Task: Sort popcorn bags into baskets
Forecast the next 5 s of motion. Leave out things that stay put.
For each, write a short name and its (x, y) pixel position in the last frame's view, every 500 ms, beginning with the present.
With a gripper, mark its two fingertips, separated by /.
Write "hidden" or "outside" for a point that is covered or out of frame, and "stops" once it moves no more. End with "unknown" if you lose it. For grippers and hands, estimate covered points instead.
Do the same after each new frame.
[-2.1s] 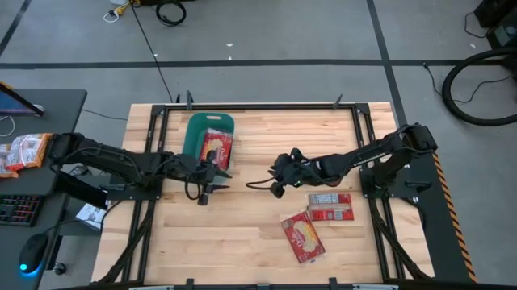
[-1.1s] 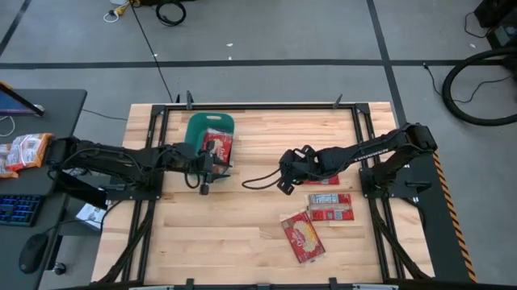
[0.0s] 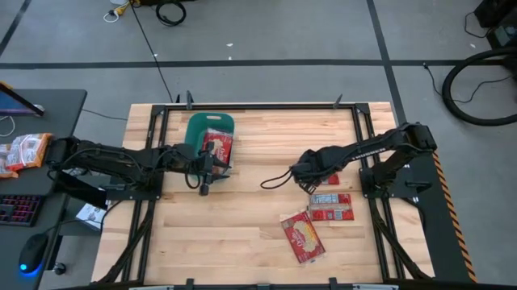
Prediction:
red popcorn bag with yellow logo: (303, 236) (303, 236) (303, 236) (303, 236) (300, 238) (297, 239) (297, 239) (294, 240) (283, 236) (280, 235) (279, 233)
robot's left gripper: (231, 168)/(230, 177) (231, 168)/(230, 177) (237, 190)/(233, 199) (248, 206)/(244, 214) (258, 222)/(253, 230) (266, 226)/(261, 233) (264, 229)/(260, 237) (269, 230)/(265, 238) (269, 232)/(265, 239) stops
robot's right gripper: (314, 177)/(320, 169) (317, 194)/(322, 187) (309, 229)/(316, 224) (313, 242)/(321, 238) (316, 247)/(323, 243) (307, 249)/(314, 245) (305, 251)/(312, 248) (301, 253)/(308, 251) (290, 245)/(296, 242) (283, 242)/(289, 239) (273, 235)/(277, 232)

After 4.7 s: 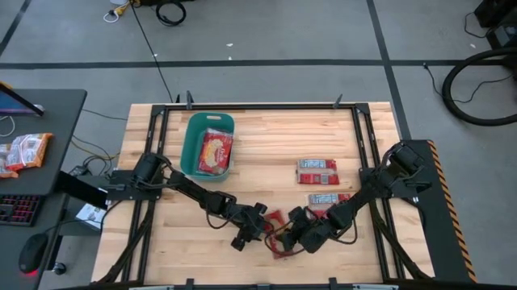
red popcorn bag with yellow logo: (279, 234) (279, 232) (279, 230) (281, 219) (268, 208) (250, 185) (231, 163) (212, 140) (214, 145) (211, 151) (211, 151)
robot's left gripper: (265, 233)/(261, 240) (264, 231)/(260, 238) (256, 214)/(253, 221) (244, 201)/(242, 209) (226, 191)/(226, 199) (214, 187)/(214, 196) (212, 183)/(212, 192) (207, 182)/(207, 191) (207, 182)/(207, 191) (208, 181)/(209, 189) (205, 162)/(208, 169)
robot's right gripper: (276, 238)/(280, 235) (275, 234)/(278, 232) (278, 232)/(279, 231) (283, 222)/(284, 221) (272, 210)/(272, 209) (251, 183)/(252, 182) (228, 159)/(228, 158) (213, 141)/(214, 141) (216, 145)/(218, 144) (213, 142)/(216, 141) (223, 140)/(226, 138)

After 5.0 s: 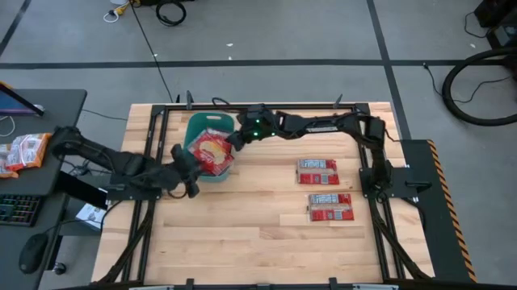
robot's left gripper: (205, 162)/(208, 169) (202, 151)/(205, 156) (207, 138)/(210, 144) (201, 149)/(204, 154) (209, 141)/(211, 147) (212, 138)/(214, 145) (215, 147)/(217, 154) (222, 159)/(222, 166) (222, 164)/(222, 172) stops
robot's right gripper: (223, 140)/(226, 138) (242, 158)/(245, 152) (239, 157)/(242, 151) (239, 154)/(241, 147) (233, 161)/(234, 154) (233, 162)/(235, 155) (253, 158)/(255, 151) (282, 169)/(284, 162) (306, 193)/(309, 186) (306, 206)/(311, 201) (302, 209)/(307, 205)

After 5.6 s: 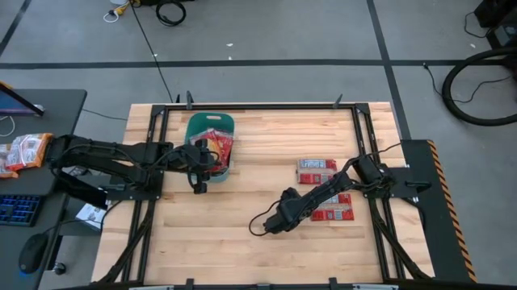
red popcorn bag with blue label: (330, 207) (330, 207) (335, 208) (335, 207) (327, 207) (327, 208) (327, 209) (327, 209) (327, 209) (321, 210) (304, 211)
robot's left gripper: (221, 165)/(221, 172) (221, 165)/(221, 172) (221, 165)/(221, 172) (220, 169)/(220, 176) (243, 180)/(241, 190) (261, 190)/(256, 205) (260, 187)/(256, 202) (258, 186)/(254, 201) (257, 186)/(253, 201) (257, 193)/(252, 208) (262, 200)/(255, 214)
robot's right gripper: (307, 208)/(312, 204) (307, 207)/(312, 203) (311, 209)/(315, 206) (315, 207)/(315, 207) (312, 209)/(313, 209) (309, 212)/(309, 212) (300, 220)/(305, 214) (302, 220)/(308, 212) (308, 219)/(311, 215) (307, 219)/(307, 219) (294, 218)/(294, 218)

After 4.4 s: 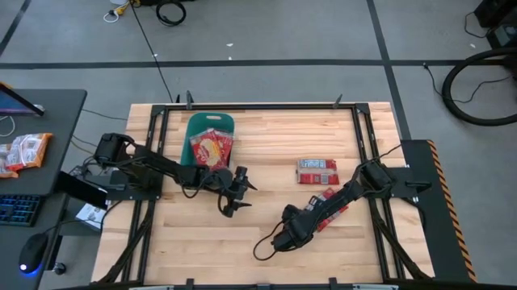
red popcorn bag with blue label: (325, 210) (307, 211) (291, 213) (281, 216) (280, 216) (279, 214) (269, 202) (243, 160) (213, 147) (208, 150) (202, 153)
robot's left gripper: (256, 190)/(252, 205) (261, 199)/(255, 214) (269, 204)/(263, 219) (278, 202)/(273, 216) (278, 209)/(272, 221) (275, 216)/(274, 217) (267, 203)/(267, 204) (240, 156)/(240, 156) (212, 134)/(212, 135) (204, 140)/(205, 140) (195, 133)/(199, 137)
robot's right gripper: (310, 219)/(310, 218) (296, 218)/(296, 218) (283, 217)/(283, 217) (280, 218)/(280, 218) (277, 220)/(277, 220) (275, 218)/(275, 218) (277, 203)/(280, 197) (285, 191)/(289, 185) (284, 188)/(288, 183) (279, 196)/(283, 191) (275, 200)/(280, 194)

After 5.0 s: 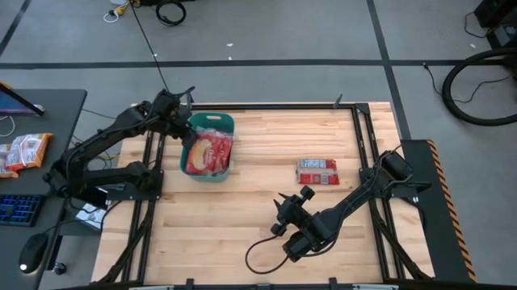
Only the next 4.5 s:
red popcorn bag with blue label: (317, 172) (317, 172) (317, 172) (317, 172) (317, 172) (317, 172) (317, 172) (311, 171) (291, 173) (285, 172)
robot's left gripper: (195, 133)/(199, 137) (210, 128)/(212, 137) (225, 154)/(225, 163) (228, 167)/(227, 177) (232, 175)/(231, 185) (240, 188)/(238, 198) (243, 187)/(242, 198) (245, 187)/(243, 197) (252, 181)/(251, 191) (259, 175)/(258, 189)
robot's right gripper: (275, 200)/(280, 194) (286, 194)/(290, 189) (305, 184)/(307, 181) (306, 175)/(307, 172) (317, 170)/(321, 162) (331, 171)/(338, 166) (332, 172)/(338, 169) (329, 170)/(329, 169) (305, 166)/(305, 165) (287, 178)/(287, 178)

